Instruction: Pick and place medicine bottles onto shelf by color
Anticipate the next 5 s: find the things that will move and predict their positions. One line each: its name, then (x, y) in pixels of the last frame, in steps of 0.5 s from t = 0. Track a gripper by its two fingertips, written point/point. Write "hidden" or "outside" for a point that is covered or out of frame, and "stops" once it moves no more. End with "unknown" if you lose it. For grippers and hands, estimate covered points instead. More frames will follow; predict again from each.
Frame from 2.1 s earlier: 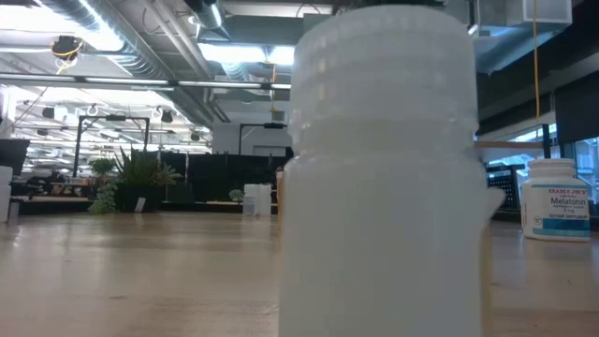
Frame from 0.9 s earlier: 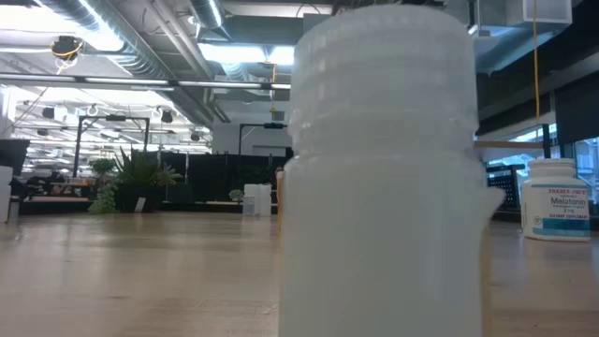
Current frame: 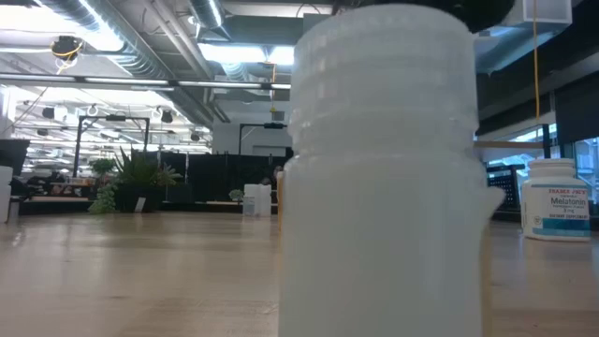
robot's left gripper: outside outside outside outside outside outside outside outside outside outside (170, 5)/outside
robot's right gripper: (366, 83)/(344, 90) (338, 90)/(336, 101) (342, 108)/(336, 114) (335, 153)/(328, 149) (337, 166)/(329, 164) (336, 190)/(326, 185) (334, 188)/(328, 185) (336, 150)/(330, 150) (367, 45)/(365, 53) (374, 47)/(379, 52) (373, 92)/(382, 95)

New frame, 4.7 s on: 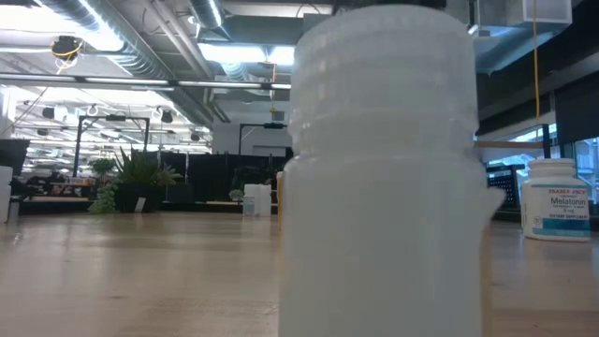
robot's left gripper: (165, 0)/outside (171, 6)/outside (171, 9)/outside (170, 10)/outside (170, 10)/outside (170, 10)/outside (164, 8)/outside outside (156, 21)/(149, 2) (207, 63)/(209, 59) (252, 95)/(258, 96)
robot's right gripper: (370, 58)/(378, 64) (371, 105)/(380, 108) (366, 120)/(374, 121) (364, 122)/(373, 123) (362, 121)/(373, 122) (362, 112)/(373, 114) (354, 61)/(358, 65) (387, 26)/(374, 35) (440, 11)/(420, 22) (463, 32)/(451, 33) (487, 57)/(474, 58)

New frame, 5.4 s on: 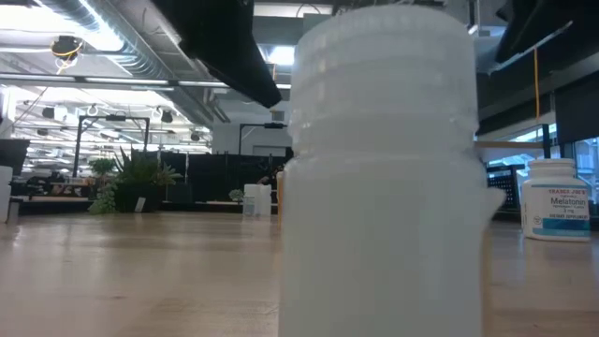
robot's left gripper: (274, 107)/(280, 104) (281, 123)/(283, 119) (284, 127)/(285, 124) (287, 127)/(277, 120) stops
robot's right gripper: (521, 38)/(501, 51) (523, 38)/(502, 50) outside/(561, 52) outside/(591, 68) outside/(590, 68) outside outside outside outside outside outside

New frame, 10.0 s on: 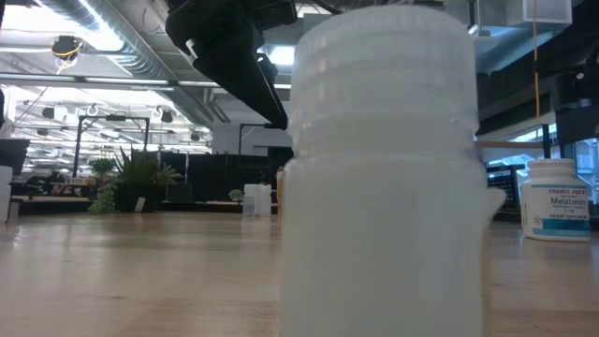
orange pill bottle: hidden (597, 147) (557, 81) (485, 52) hidden hidden hidden hidden hidden hidden hidden
robot's left gripper: (287, 127)/(278, 120) (287, 127)/(278, 120) (290, 125)/(281, 118) (324, 76)/(329, 61) (307, 29)/(309, 3) (300, 36)/(304, 14) (298, 37)/(304, 22) (296, 40)/(301, 29) (294, 49)/(301, 42) stops
robot's right gripper: outside outside (548, 53)/(549, 64) (458, 35)/(467, 46) (405, 84)/(414, 91) (403, 117)/(413, 121) (398, 116)/(408, 119) (398, 116)/(408, 119) (398, 116)/(408, 119) (393, 112)/(404, 115) (401, 88)/(407, 90)

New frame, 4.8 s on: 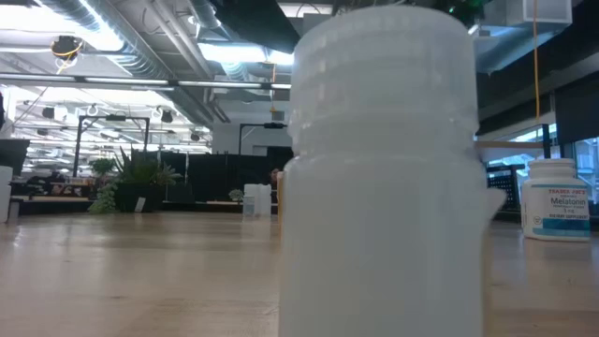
robot's left gripper: (293, 51)/(299, 44) (292, 51)/(299, 45) (289, 57)/(296, 52) (289, 60)/(297, 57) (289, 61)/(297, 57) (288, 61)/(296, 57) (281, 68)/(290, 65) (275, 68)/(283, 61) (265, 41)/(264, 19) (201, 30)/outside (151, 0)/outside
robot's right gripper: (395, 96)/(404, 99) (412, 90)/(413, 90) (418, 117)/(418, 117) (412, 121)/(412, 121) (408, 126)/(408, 126) (405, 127)/(405, 126) (406, 91)/(406, 91) (440, 67)/(440, 67) (529, 37)/(529, 37) (567, 41)/(566, 42) outside/(533, 9)

